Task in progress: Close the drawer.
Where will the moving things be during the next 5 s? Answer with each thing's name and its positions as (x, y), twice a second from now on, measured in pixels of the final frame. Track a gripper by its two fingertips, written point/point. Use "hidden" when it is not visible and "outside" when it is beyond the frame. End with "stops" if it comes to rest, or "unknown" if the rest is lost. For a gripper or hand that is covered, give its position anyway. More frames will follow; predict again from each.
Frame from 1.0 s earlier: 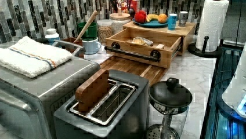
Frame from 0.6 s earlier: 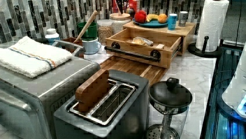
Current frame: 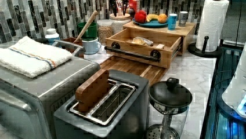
wooden drawer with black handle: (143, 46) (143, 46) (143, 46) (143, 46) (143, 46) (143, 46) (143, 46) (145, 45) (147, 43) (151, 39) (155, 36)
black robot gripper: (116, 17)/(124, 15) (117, 27)/(131, 22) (115, 35)/(120, 33) (113, 42)/(115, 41) (115, 52)/(116, 50) (122, 61)/(123, 59) (131, 66)/(133, 64) (134, 64)/(135, 63) (136, 58)/(137, 57) (142, 51)/(143, 50) (146, 48)/(147, 46)

